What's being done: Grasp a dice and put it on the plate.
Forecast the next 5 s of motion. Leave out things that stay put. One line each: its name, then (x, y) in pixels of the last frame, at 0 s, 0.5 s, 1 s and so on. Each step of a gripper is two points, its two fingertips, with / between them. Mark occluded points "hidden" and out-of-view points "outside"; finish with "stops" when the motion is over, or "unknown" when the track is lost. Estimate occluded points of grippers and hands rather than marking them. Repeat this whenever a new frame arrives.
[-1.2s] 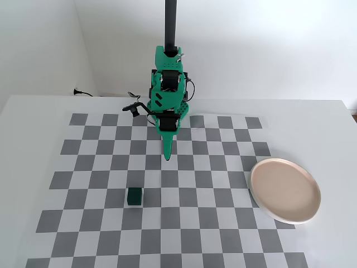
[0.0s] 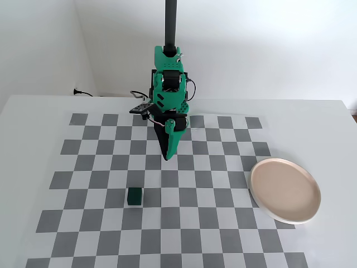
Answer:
dark green cube: (134, 197) (134, 197) (134, 197) (134, 197) (134, 197) (134, 197) (134, 197) (134, 196) (142, 189) (188, 164) (227, 140)
gripper: (167, 161)/(167, 161) (162, 163)/(163, 163) (160, 164)/(183, 165) (127, 182)/(150, 188) (114, 189)/(135, 196) (119, 191)/(141, 197) (123, 196)/(144, 201) (124, 202)/(139, 205) (129, 201)/(140, 203) (179, 176)/(191, 175) (225, 151)/(234, 146)

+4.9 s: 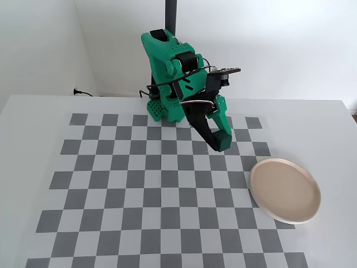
dark green cube: (221, 141) (253, 139) (278, 149) (289, 168) (295, 180) (300, 190) stops
gripper: (219, 152)/(228, 148) (256, 147)/(263, 141) (284, 157)/(288, 149) (284, 182)/(289, 175) (284, 186)/(294, 173) (284, 169)/(294, 157) (254, 130)/(260, 126) (197, 137)/(197, 137) (168, 163)/(168, 163) (164, 161)/(164, 161) (164, 161)/(164, 161)

